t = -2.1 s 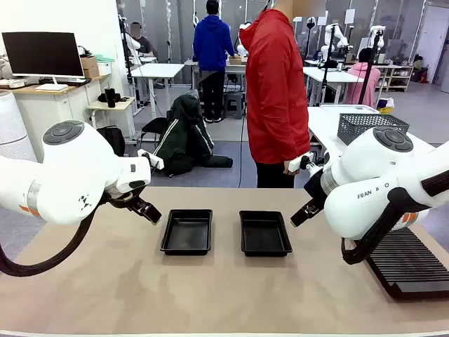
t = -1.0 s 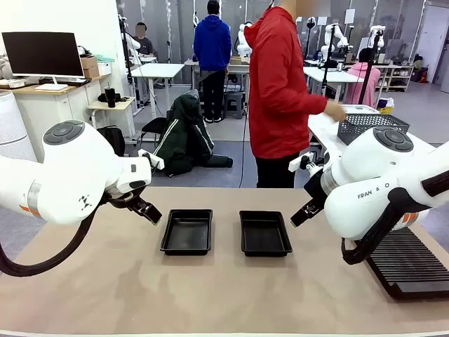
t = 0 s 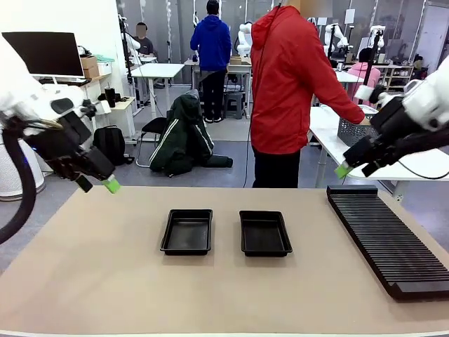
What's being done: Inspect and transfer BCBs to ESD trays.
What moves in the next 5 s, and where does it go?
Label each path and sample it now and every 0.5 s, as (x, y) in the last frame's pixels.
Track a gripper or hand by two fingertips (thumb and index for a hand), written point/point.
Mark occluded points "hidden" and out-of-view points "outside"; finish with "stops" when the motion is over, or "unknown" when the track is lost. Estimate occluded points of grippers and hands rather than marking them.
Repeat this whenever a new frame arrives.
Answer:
green circuit board: hidden hidden hidden (374, 90) (362, 86) (350, 82) (348, 83) (349, 85) (353, 87) (359, 88) (359, 89)
hand on the left: (374, 129)/(377, 136) (375, 128)/(378, 135) (382, 113)/(386, 114) (379, 84)/(381, 89) (364, 84)/(367, 89) (349, 84)/(352, 89) (346, 85)/(349, 90) (346, 86)/(348, 91) (351, 88)/(353, 92) (359, 89)/(361, 93) (361, 89)/(363, 93)
hand on the right: outside outside outside outside outside (342, 79)/(354, 72) (342, 81)/(354, 76) (343, 83)/(353, 82) (345, 86)/(353, 86) (349, 86)/(354, 87) (350, 86)/(356, 88)
robot's left gripper: (116, 191)/(92, 189) (86, 175)/(65, 178) (63, 165)/(45, 172) (51, 158)/(35, 167) (54, 161)/(38, 170) (53, 159)/(36, 169) (52, 145)/(27, 160) (47, 123)/(20, 143) (35, 119)/(8, 136) (18, 101)/outside (16, 91)/outside
robot's right gripper: (362, 174)/(338, 175) (407, 161)/(383, 150) (441, 150)/(419, 133) outside/(444, 109) outside/(443, 100) stops

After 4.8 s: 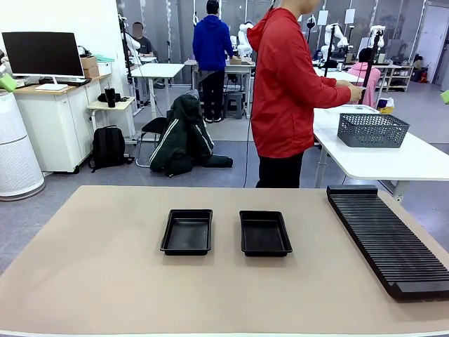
green circuit board: (359, 88) (359, 90) (358, 92) (359, 91) (361, 88) (362, 86) (361, 81) (340, 89) (319, 107) (343, 104) (379, 175)
hand on the left: (361, 89)/(362, 93) (362, 89)/(364, 93) (364, 90)/(366, 93) (365, 89)/(366, 93) (364, 88)/(365, 92) (364, 88)/(364, 92) (364, 80)/(366, 85) (345, 87)/(348, 93) (320, 101)/(322, 114) (292, 126)/(297, 138) (250, 151)/(258, 155)
hand on the right: (350, 86)/(356, 88) outside outside outside outside (354, 87)/(360, 84) outside (328, 86)/(334, 90) (320, 98)/(324, 102) (348, 95)/(354, 97) (383, 164)/(390, 166)
robot's left gripper: (15, 91)/outside (14, 91)/outside outside stops

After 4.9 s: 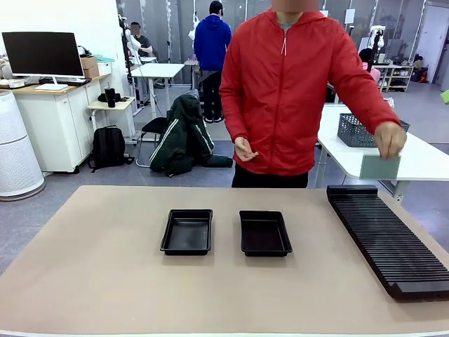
green circuit board: (380, 167) (373, 209) (374, 211) stops
hand on the left: (250, 150)/(257, 154) (253, 153)/(260, 158) (244, 160)/(252, 164) (236, 170)/(241, 175) (234, 181)/(236, 186) (261, 178)/(262, 183) (287, 160)/(287, 165) (313, 142)/(312, 146) (347, 123)/(348, 127) (384, 112)/(387, 117) (379, 122)/(382, 127)
hand on the right: (384, 156)/(391, 157) (378, 198)/(385, 199) (382, 177)/(391, 183) (352, 163)/(359, 169) (311, 156)/(312, 160) outside outside outside outside outside outside
robot's right gripper: outside/(445, 101) outside/(445, 101) outside/(445, 101) outside/(445, 101) outside/(445, 101) outside/(434, 120) (448, 142)/(437, 152) (420, 156)/(430, 176) (399, 165)/(413, 186) (381, 177)/(394, 197) (377, 189)/(389, 208)

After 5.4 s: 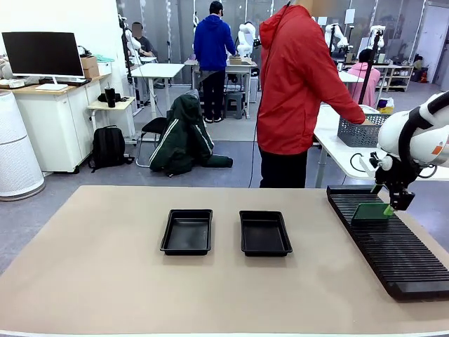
green circuit board: (374, 212) (374, 212) (374, 212) (374, 212) (375, 210) (376, 206) (401, 168) (423, 131) (431, 120) (403, 124) (367, 131)
hand on the left: (374, 129)/(377, 135) (379, 121)/(383, 123) (373, 106)/(376, 109) (368, 90)/(370, 94) (363, 91)/(363, 95) (357, 95)/(356, 100) (353, 101)/(353, 105) (349, 92)/(351, 97) (353, 90)/(354, 95) (356, 90)/(357, 95) (358, 90)/(360, 95)
hand on the right: outside outside outside outside outside (352, 89)/(368, 78) (351, 91)/(367, 79) (352, 89)/(364, 87) (353, 89)/(361, 89) stops
robot's right gripper: (375, 194)/(386, 213) (373, 201)/(381, 215) (373, 205)/(379, 214) (377, 208)/(378, 211) (376, 209)/(377, 210) (379, 204)/(379, 205) (403, 167)/(403, 168) (430, 129)/(430, 130) (442, 114)/(442, 114) (437, 118)/(437, 118) (420, 122)/(420, 123)

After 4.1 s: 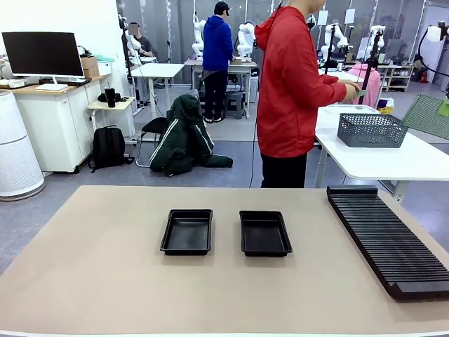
green circuit board: (433, 118) (396, 125) (359, 132) (319, 143) (266, 172) (218, 198) (197, 214) (188, 220) (189, 225) stops
hand on the left: (354, 90)/(355, 95) (357, 90)/(357, 95) (359, 90)/(360, 95) (361, 91)/(362, 96) (360, 97)/(360, 102) (360, 102)/(358, 106) outside outside outside outside outside
robot's right gripper: (440, 115)/(440, 116) (437, 118)/(437, 118) (407, 125)/(407, 125) (325, 139)/(325, 139) (260, 177)/(259, 177) (220, 196)/(220, 195) (201, 212)/(200, 211) (190, 217)/(189, 217) stops

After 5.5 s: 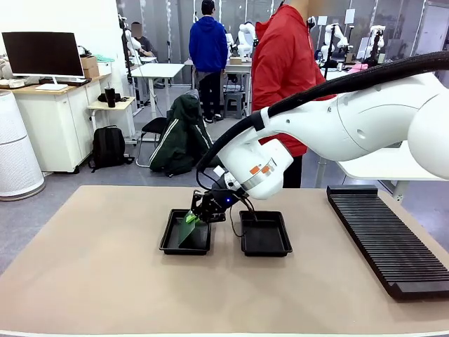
robot's left gripper: outside outside outside outside outside outside outside outside (63, 116)/(30, 127) (135, 157)/(99, 161) (165, 197)/(131, 199)
robot's right gripper: (190, 221)/(187, 219) (197, 221)/(188, 215) (208, 221)/(187, 211) (219, 218)/(193, 207) (224, 214)/(197, 203) (223, 214)/(196, 203) (223, 214)/(196, 203) (223, 214)/(196, 203) (242, 194)/(214, 177) (283, 193)/(258, 173) (281, 194)/(256, 174)

